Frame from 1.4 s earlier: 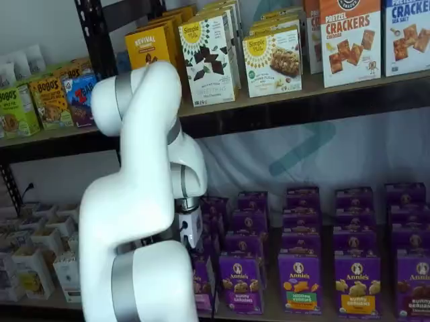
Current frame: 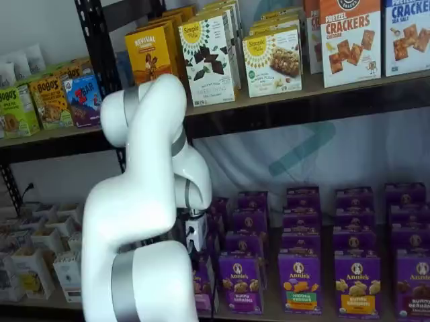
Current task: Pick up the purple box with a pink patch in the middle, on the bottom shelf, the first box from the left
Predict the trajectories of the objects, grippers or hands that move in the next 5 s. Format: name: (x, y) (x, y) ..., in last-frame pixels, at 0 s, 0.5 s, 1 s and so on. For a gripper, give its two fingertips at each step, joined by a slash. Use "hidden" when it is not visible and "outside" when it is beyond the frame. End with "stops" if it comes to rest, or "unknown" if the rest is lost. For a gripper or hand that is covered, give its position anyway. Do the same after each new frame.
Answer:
gripper: (196, 268)/(203, 248) (197, 274)/(203, 254) (196, 278)/(203, 259) (198, 280)/(204, 261) (200, 279)/(205, 264) (198, 279)/(204, 264) (198, 279)/(202, 266) (198, 279)/(202, 268) stops

